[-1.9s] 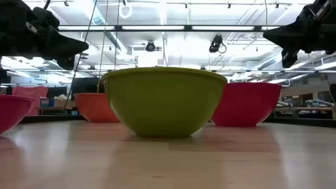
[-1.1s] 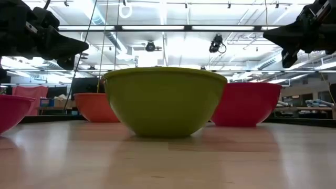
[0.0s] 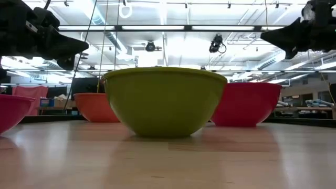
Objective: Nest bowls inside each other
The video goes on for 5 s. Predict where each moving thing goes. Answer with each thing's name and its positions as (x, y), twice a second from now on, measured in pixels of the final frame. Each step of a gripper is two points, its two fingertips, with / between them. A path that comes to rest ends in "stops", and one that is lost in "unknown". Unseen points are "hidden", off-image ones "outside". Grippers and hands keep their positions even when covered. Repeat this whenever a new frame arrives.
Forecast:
green bowl: (164, 102) (164, 102) (164, 102) (164, 102) (154, 100) (142, 97) (129, 95) stops
large red bowl: (239, 104) (239, 104) (239, 104) (239, 104) (228, 103) (213, 101) (199, 99) (203, 99) (228, 104) stops
robot's left gripper: (87, 47)/(86, 46) (87, 33)/(87, 32) (100, 49)/(100, 47) (115, 43)/(115, 39) (115, 45)/(116, 42) (115, 45)/(116, 42) (115, 45)/(116, 42) (114, 46)/(115, 44) (114, 47)/(115, 44) (102, 53)/(106, 53) (92, 78)/(95, 80)
robot's right gripper: (261, 35)/(261, 36) (261, 34)/(261, 35) (256, 42)/(256, 42) (248, 81)/(251, 80) (244, 100)/(251, 100) (213, 96)/(218, 99) (206, 83)/(211, 86) (219, 101)/(223, 101) (251, 89)/(255, 88) (184, 62)/(187, 65) (136, 73)/(140, 76)

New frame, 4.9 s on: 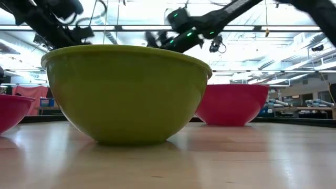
robot's left gripper: (95, 74)/(97, 75) (93, 79)/(95, 81) (94, 79)/(97, 80) (95, 79)/(97, 81) (101, 90)/(101, 93) (106, 99)/(105, 103) (102, 103)/(102, 103) (112, 93)/(112, 93) (122, 81)/(122, 82) (123, 90)/(123, 90) (124, 86)/(124, 87)
robot's right gripper: (140, 65)/(143, 69) (135, 84)/(139, 88) (128, 91)/(132, 95) (128, 94)/(133, 97) (130, 96)/(134, 100) (130, 96)/(134, 100) (129, 94)/(134, 98) (167, 73)/(171, 73) (155, 25)/(158, 27) (174, 31)/(176, 28) (149, 17)/(153, 16)

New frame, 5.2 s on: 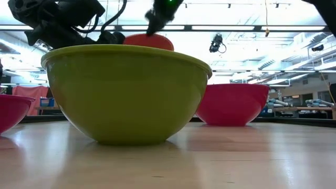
green bowl: (127, 94) (127, 94) (127, 94) (127, 94) (127, 94) (127, 94) (126, 91) (120, 82) (122, 91) (167, 70) (166, 74)
large red bowl: (229, 104) (229, 104) (246, 104) (249, 105) (237, 104) stops
orange bowl: (146, 53) (147, 53) (205, 65) (235, 74) (247, 96) hidden hidden hidden hidden hidden hidden
robot's left gripper: (127, 84)/(127, 84) (130, 81)/(130, 82) (134, 73)/(132, 80) (130, 67)/(129, 73) (131, 68)/(130, 72) (128, 59)/(125, 54) (123, 86)/(120, 77) (121, 98)/(118, 93) (146, 63)/(146, 63) (161, 52)/(161, 51) (158, 55)/(159, 55)
robot's right gripper: (148, 35)/(152, 31) (154, 45)/(155, 44) (212, 54)/(213, 54) (246, 70)/(246, 70) (251, 91)/(254, 91) (231, 57)/(235, 60) (218, 55)/(221, 58) (210, 57)/(213, 60) (203, 44)/(204, 49) (186, 41)/(188, 44) (175, 41)/(178, 42)

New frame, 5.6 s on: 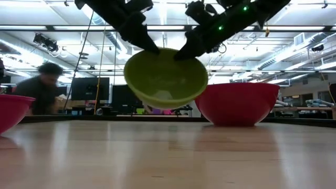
green bowl: (166, 78) (202, 67) (229, 86) hidden hidden hidden hidden hidden hidden hidden hidden
robot's left gripper: (159, 53)/(159, 53) (153, 54)/(154, 55) (141, 60)/(141, 61) (131, 65)/(130, 66) (80, 83)/(75, 84) (113, 54)/(106, 49) (129, 63)/(125, 57) (134, 97)/(133, 97) (136, 97)/(136, 97) (138, 98)/(139, 97) (139, 98)/(139, 98)
robot's right gripper: (175, 57)/(176, 57) (212, 52)/(213, 52) (237, 77)/(238, 77) (246, 97)/(250, 97) (222, 68)/(226, 70) (228, 30)/(227, 38) outside outside outside outside (306, 85)/(304, 86)

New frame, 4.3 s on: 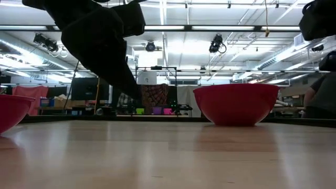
teal bowl: hidden hidden (215, 45) (224, 84) hidden hidden hidden hidden hidden hidden hidden
small pink bowl: (5, 115) (5, 115) (5, 115) (5, 115) (5, 115) (5, 115) (5, 115) (5, 115) (5, 115) (8, 113) (31, 103)
robot's left gripper: (139, 98)/(139, 98) (138, 98)/(139, 97) (139, 98)/(140, 98) (130, 104)/(129, 106) (129, 103)/(129, 106) (128, 93)/(130, 95) (65, 49)/(62, 42) outside outside outside (37, 95)/(37, 95)
robot's right gripper: outside outside (227, 45)/(228, 46) (235, 80)/(237, 81) (238, 94)/(241, 94) (230, 74)/(233, 76) (217, 27)/(215, 32) (216, 13)/(213, 22) (212, 18)/(209, 26) (212, 16)/(209, 25) (199, 31)/(198, 39)

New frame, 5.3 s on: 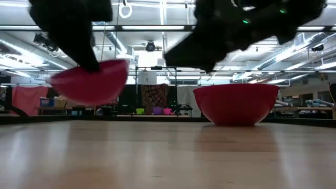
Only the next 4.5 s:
small pink bowl: (90, 82) (120, 91) (137, 90) (170, 72) (212, 73) hidden hidden hidden hidden hidden
robot's left gripper: (100, 78)/(100, 78) (129, 83)/(129, 83) (136, 79)/(136, 79) (131, 52)/(134, 50) (99, 43)/(101, 41) (95, 63)/(96, 63) (102, 64)/(105, 64) (108, 43)/(111, 42) (99, 4)/outside (120, 34)/(119, 31)
robot's right gripper: (166, 56)/(167, 63) (143, 65)/(151, 73) (151, 81)/(154, 83) (180, 74)/(180, 74) (226, 61)/(226, 61) (238, 96)/(239, 97) (233, 86)/(238, 88) (235, 25)/(236, 33) outside outside

